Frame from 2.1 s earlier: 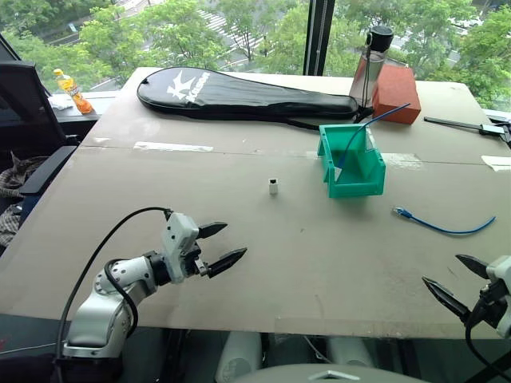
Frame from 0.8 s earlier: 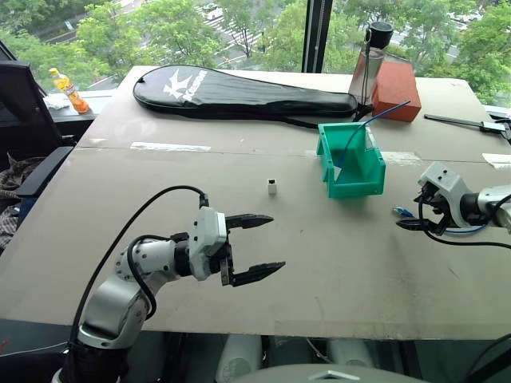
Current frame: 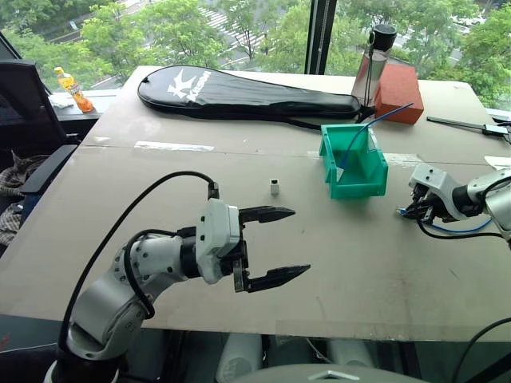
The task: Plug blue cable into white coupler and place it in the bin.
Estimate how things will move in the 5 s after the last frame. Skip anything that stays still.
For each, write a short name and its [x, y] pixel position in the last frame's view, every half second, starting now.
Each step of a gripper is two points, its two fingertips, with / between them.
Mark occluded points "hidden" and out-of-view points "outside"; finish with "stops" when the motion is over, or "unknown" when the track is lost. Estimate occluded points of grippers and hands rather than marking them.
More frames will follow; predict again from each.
blue network cable: [446, 228] [394, 231] [368, 226] [368, 226] [368, 226] [368, 226] [368, 226] [388, 201] [401, 179] [399, 173] [403, 171]
left gripper: [295, 212]/[311, 266] [259, 224]/[273, 266] [238, 228]/[247, 271] [244, 226]/[254, 267] [282, 203]/[292, 239] [323, 210]/[330, 243] [328, 228]/[330, 234] [343, 206]/[345, 213] [350, 187]/[353, 195] [347, 183]/[350, 192] [349, 181]/[351, 190]
right gripper: [404, 210]/[401, 215] [354, 230]/[352, 237] [331, 226]/[328, 236] [344, 219]/[331, 246] [383, 243]/[360, 282] [420, 247]/[391, 286] [422, 249]/[387, 282] [390, 228]/[363, 236] [366, 199]/[351, 195] [350, 176]/[347, 171] [354, 180]/[351, 175]

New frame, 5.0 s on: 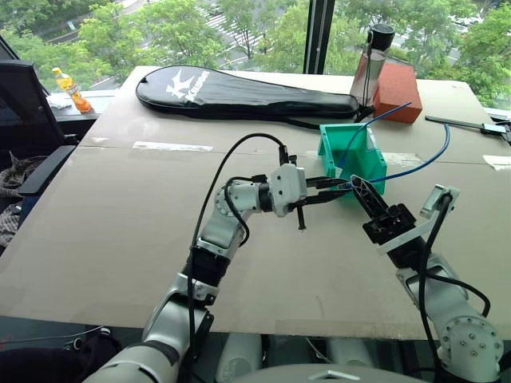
blue network cable: [403, 171] [402, 170] [400, 172] [403, 177] [408, 180] [390, 177] [367, 171] [347, 170] [334, 176] [329, 180] [327, 182]
white coupler: hidden [273, 187] [273, 187] [273, 187] [273, 187] [293, 204] [318, 228] [334, 243] stops
left gripper: [349, 181]/[351, 190] [295, 168]/[312, 200] [253, 172]/[275, 192] [266, 171]/[280, 195] [274, 176]/[281, 190] [297, 199]/[299, 207] [322, 223]/[324, 234] [337, 237]/[339, 250] stops
right gripper: [354, 180]/[351, 175] [350, 185]/[347, 180] [350, 188]/[348, 183] [351, 192]/[350, 188] [355, 195]/[353, 190] [349, 203]/[348, 201] [342, 212]/[340, 214] [336, 219]/[334, 225] [330, 225]/[328, 232] stops

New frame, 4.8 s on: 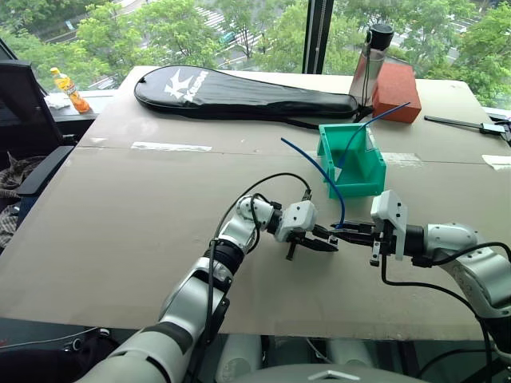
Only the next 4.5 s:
blue network cable: [328, 180] [325, 187] [320, 195] [308, 199] [319, 166] [335, 114] [348, 88] [341, 111] [335, 134] [333, 143]
white coupler: [332, 243] [331, 243] [332, 245] [330, 245] [340, 219] [358, 176] [369, 154] [364, 163] [360, 171] [359, 176]
left gripper: [335, 237]/[339, 251] [334, 238]/[337, 251] [334, 239]/[338, 253] [333, 239]/[336, 252] [344, 212]/[347, 223] [362, 169]/[366, 175] [364, 149]/[369, 154] [314, 170]/[325, 179] [264, 191]/[280, 204] [232, 211]/[251, 227]
right gripper: [331, 225]/[328, 231] [329, 229]/[327, 235] [330, 232]/[328, 239] [327, 233]/[326, 240] [357, 226]/[345, 237] [410, 217]/[379, 233] [444, 207]/[400, 229] [438, 204]/[399, 229] [432, 201]/[398, 229] [432, 203]/[402, 234]

